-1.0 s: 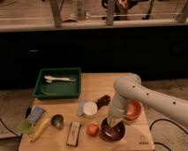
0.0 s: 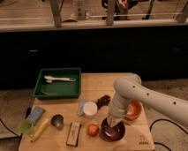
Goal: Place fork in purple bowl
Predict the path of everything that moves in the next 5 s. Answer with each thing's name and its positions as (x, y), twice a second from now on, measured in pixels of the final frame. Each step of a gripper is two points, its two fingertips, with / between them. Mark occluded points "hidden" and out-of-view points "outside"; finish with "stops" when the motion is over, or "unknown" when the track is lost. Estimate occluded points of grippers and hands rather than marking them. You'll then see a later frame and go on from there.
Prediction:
robot's right gripper: (116, 134)/(105, 121) (120, 136)/(103, 117) stops

